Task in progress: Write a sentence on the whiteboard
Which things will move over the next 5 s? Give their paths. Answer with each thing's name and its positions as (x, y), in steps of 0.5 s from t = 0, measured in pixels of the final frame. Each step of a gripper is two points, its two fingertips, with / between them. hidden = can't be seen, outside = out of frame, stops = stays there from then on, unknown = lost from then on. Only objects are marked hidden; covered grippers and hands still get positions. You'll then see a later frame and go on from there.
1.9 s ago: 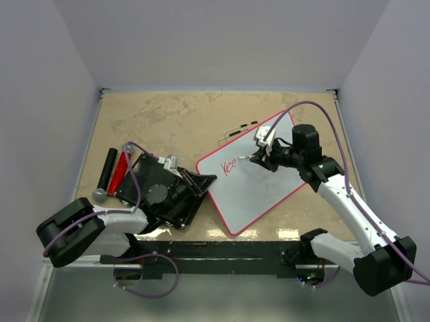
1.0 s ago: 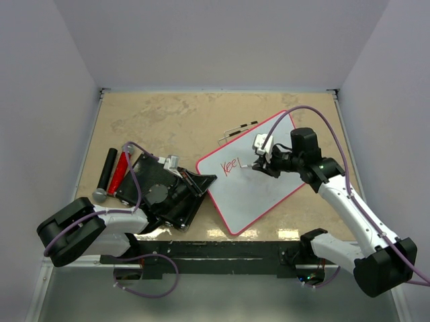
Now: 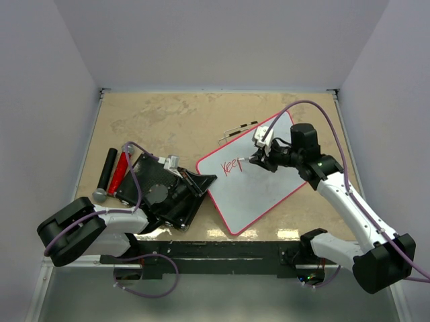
white marker with red ink: (249, 159) (252, 156) (253, 159) (254, 157) (260, 153) (266, 152) (268, 152) (267, 152) (267, 153) (267, 152) (267, 150)
robot's right gripper: (251, 159)/(252, 156) (254, 154)/(255, 152) (253, 162)/(254, 160) (256, 157)/(257, 154) (262, 154)/(263, 151) (271, 152)/(272, 149) stops

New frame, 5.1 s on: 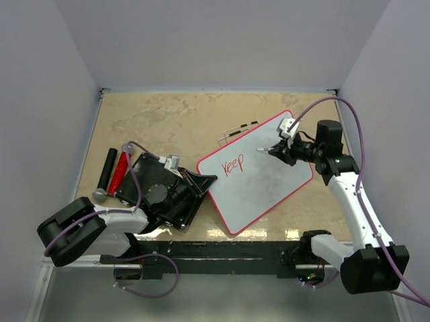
white marker with red ink: (267, 150) (264, 148) (264, 149) (265, 151) (265, 154) (266, 157) (267, 162) (266, 161) (266, 147) (267, 142) (268, 144)
robot's right gripper: (270, 150)/(271, 148) (266, 148)/(267, 145) (264, 153)/(265, 151) (267, 152)/(268, 150) (267, 149)/(268, 147) (267, 153)/(269, 151) (269, 162)/(270, 160) (268, 163)/(269, 160) (267, 144)/(268, 141) (272, 143)/(273, 141) (273, 145)/(275, 142)

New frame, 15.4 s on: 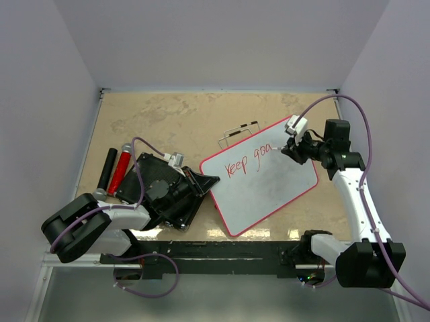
white marker with red ink: (282, 149) (283, 144) (281, 137) (281, 145) stops
robot's right gripper: (283, 150)/(284, 148) (284, 144)/(286, 142) (283, 138)/(285, 136) (283, 146)/(285, 144) (285, 149)/(287, 147) (287, 143)/(289, 141) (288, 143)/(290, 141) (289, 145)/(291, 143) (288, 145)/(290, 143) (287, 144)/(289, 142) (286, 147)/(287, 145)

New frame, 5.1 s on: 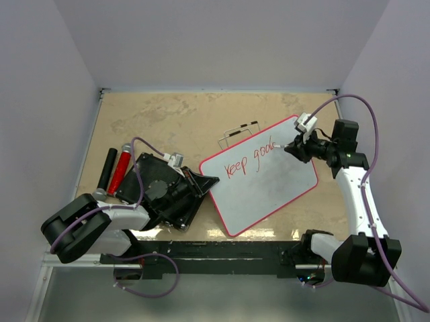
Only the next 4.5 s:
white marker with red ink: (284, 147) (286, 146) (284, 152) (287, 145) (294, 143) (298, 145) (296, 145) (295, 137) stops
robot's right gripper: (286, 148)/(287, 146) (289, 147)/(291, 145) (286, 153)/(287, 151) (289, 142)/(291, 139) (296, 145)/(297, 143) (302, 147)/(304, 145) (299, 148)/(300, 146) (296, 136)/(298, 134) stops

